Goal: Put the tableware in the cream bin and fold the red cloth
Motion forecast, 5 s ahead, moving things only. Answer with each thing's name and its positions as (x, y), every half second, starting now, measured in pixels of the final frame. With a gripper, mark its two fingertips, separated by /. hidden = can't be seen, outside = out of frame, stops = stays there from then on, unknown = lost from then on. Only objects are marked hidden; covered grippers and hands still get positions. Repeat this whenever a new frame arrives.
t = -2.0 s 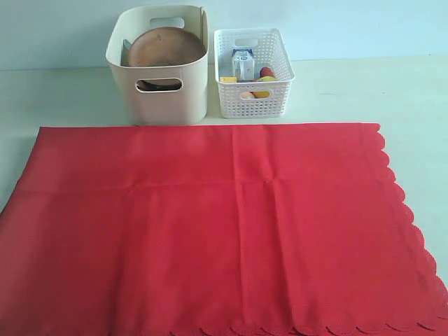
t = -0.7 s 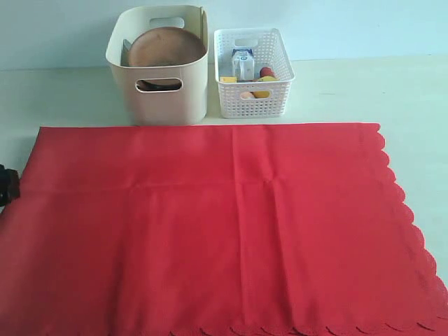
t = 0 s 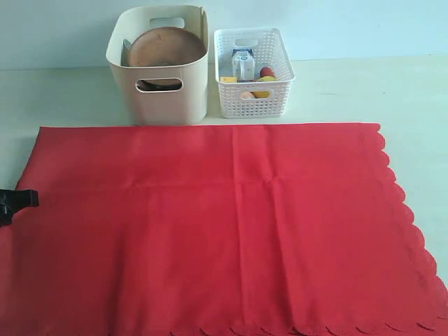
red scalloped cloth: (214, 234) (214, 234) (214, 234) (212, 233) (202, 232) (188, 233) (199, 230) (227, 224) (249, 217) (268, 219) (280, 227)
robot's left gripper: (23, 217)/(24, 217) (23, 217)/(24, 217) (6, 218)/(41, 214) (0, 213)/(54, 208) (37, 211)/(41, 210) outside (49, 151)/(53, 151) (188, 110)/(192, 110) (273, 102)/(277, 102) (325, 129)/(329, 129) (336, 144)/(388, 154)
robot's right gripper: outside outside (402, 205)/(403, 205) (335, 169)/(336, 169) (326, 196)/(326, 196) (273, 215)/(273, 215) (272, 217)/(272, 217) (272, 217)/(272, 217) (329, 169)/(329, 169) outside outside

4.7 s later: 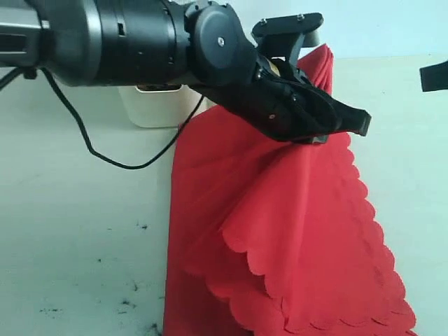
red scalloped cloth: (277, 223) (282, 230) (283, 231) (283, 231) (284, 231) (286, 231) (287, 231) (288, 233) (288, 233) (293, 231) (333, 219)
robot's left gripper: (346, 139)/(351, 140) (325, 142)/(407, 157) (246, 165)/(299, 182) (276, 225)/(278, 226) (269, 230)/(319, 261) (312, 248)/(317, 251) (429, 266)/(439, 272) (333, 206)/(338, 210) (117, 52)/(118, 52) outside outside
robot's right gripper: outside outside outside outside outside outside outside outside (301, 165)/(301, 165) (281, 231)/(281, 231) (335, 225)/(335, 225)

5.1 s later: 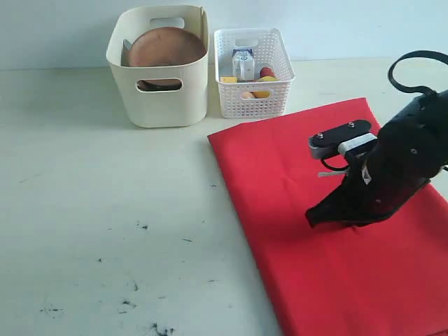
red scalloped cloth: (343, 216) (352, 217) (365, 211) (379, 204) (389, 189) (380, 145) (375, 135) (371, 135) stops
robot's right gripper: (349, 226)/(349, 226) (313, 185)/(313, 185) (389, 171)/(389, 171) (404, 163)/(405, 163) (389, 174)/(389, 174) (371, 128)/(371, 128) (385, 117)/(385, 117) (358, 114)/(358, 114) (414, 146)/(414, 146) (412, 123)/(413, 123) (426, 105)/(426, 105)

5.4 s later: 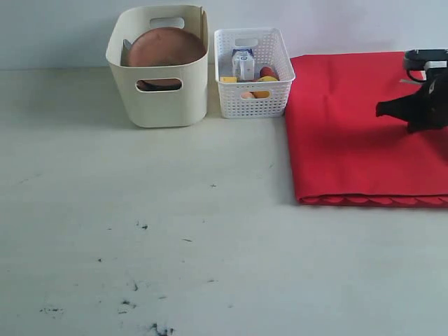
robot's right gripper: (412, 128)/(412, 128) (414, 103)/(414, 103) outside outside outside stops

